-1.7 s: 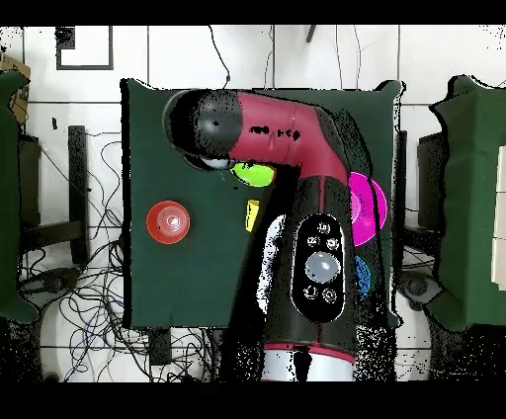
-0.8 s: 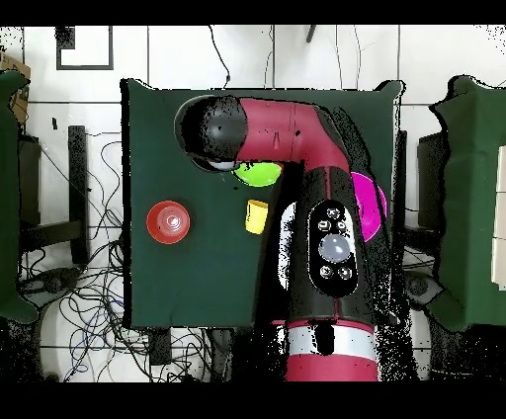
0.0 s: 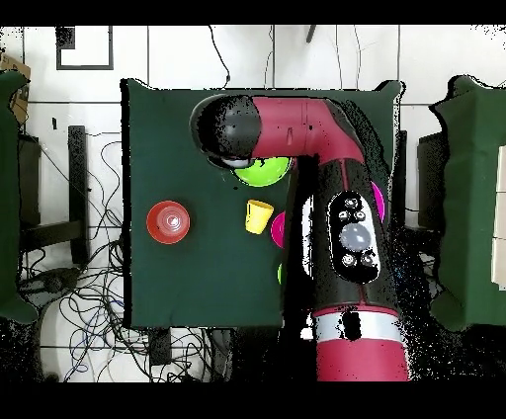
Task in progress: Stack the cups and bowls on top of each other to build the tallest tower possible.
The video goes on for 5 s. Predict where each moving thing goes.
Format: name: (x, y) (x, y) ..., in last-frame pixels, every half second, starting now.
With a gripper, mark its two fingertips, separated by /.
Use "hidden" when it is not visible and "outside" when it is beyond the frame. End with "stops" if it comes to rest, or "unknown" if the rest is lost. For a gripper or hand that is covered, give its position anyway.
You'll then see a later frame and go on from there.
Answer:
gripper: (245, 134)/(245, 134) (252, 133)/(252, 133) (245, 138)/(245, 138) (244, 142)/(244, 142) (245, 141)/(245, 141) (247, 140)/(247, 140) (242, 138)/(242, 138) (241, 143)/(241, 143) (240, 145)/(240, 145) (242, 148)/(242, 148) (251, 151)/(251, 151)

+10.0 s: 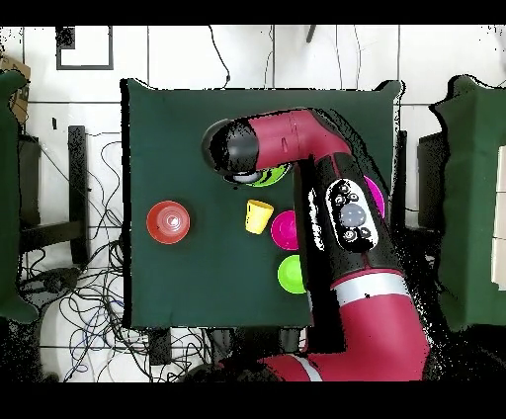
gripper: (250, 153)/(250, 153) (250, 154)/(250, 154) (248, 156)/(248, 156) (243, 158)/(248, 157) (237, 158)/(253, 156) (234, 156)/(251, 154) (225, 156)/(244, 156) (244, 161)/(266, 161) (283, 181)/(304, 180) (273, 207)/(293, 204) (264, 216)/(283, 212)

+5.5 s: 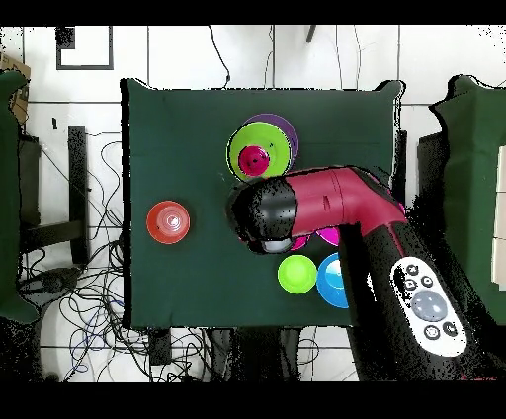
gripper: (259, 229)/(277, 224) (275, 248)/(292, 243) (288, 260)/(304, 255) (277, 261)/(292, 254) (283, 265)/(297, 258) (291, 268)/(305, 261) (295, 271)/(309, 264) (306, 273)/(320, 267) (313, 274)/(327, 268) (311, 277)/(324, 270) (304, 279)/(317, 272)

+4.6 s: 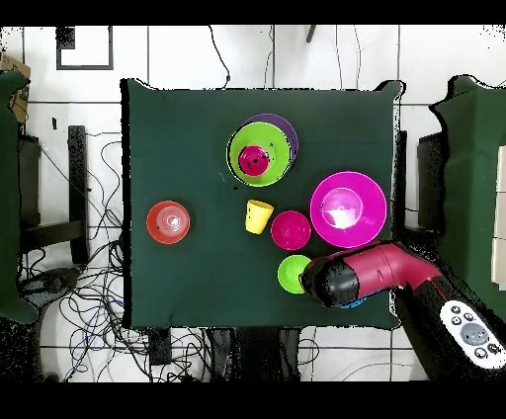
blue bowl: (345, 279) (345, 279) (345, 279) (345, 279) (345, 279) (334, 288) (351, 290) (349, 288) (343, 283) (342, 280) (346, 277)
gripper: (310, 277)/(323, 270) (304, 279)/(316, 272) (307, 278)/(320, 270) (314, 277)/(326, 270) (308, 288)/(320, 281) (309, 303)/(320, 294) (313, 308)/(323, 299) (313, 308)/(324, 300) (320, 304)/(332, 297) (321, 301)/(333, 294) (318, 294)/(329, 288)

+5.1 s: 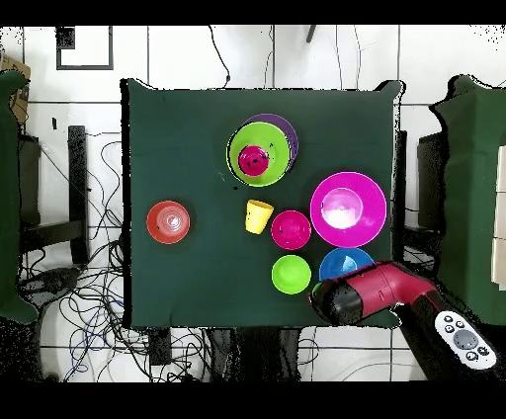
blue bowl: (347, 276) (349, 276) (353, 275) (349, 271) (337, 266) (318, 228) (312, 215) (289, 201) (262, 193) (263, 190) (289, 185)
gripper: (322, 291)/(325, 289) (324, 288)/(325, 287) (328, 288)/(328, 288) (323, 285)/(323, 285) (308, 276)/(308, 276) (288, 241)/(288, 241) (280, 224)/(280, 224) (258, 215)/(258, 215) (229, 207)/(229, 207) (237, 203)/(237, 203) (261, 197)/(261, 197)

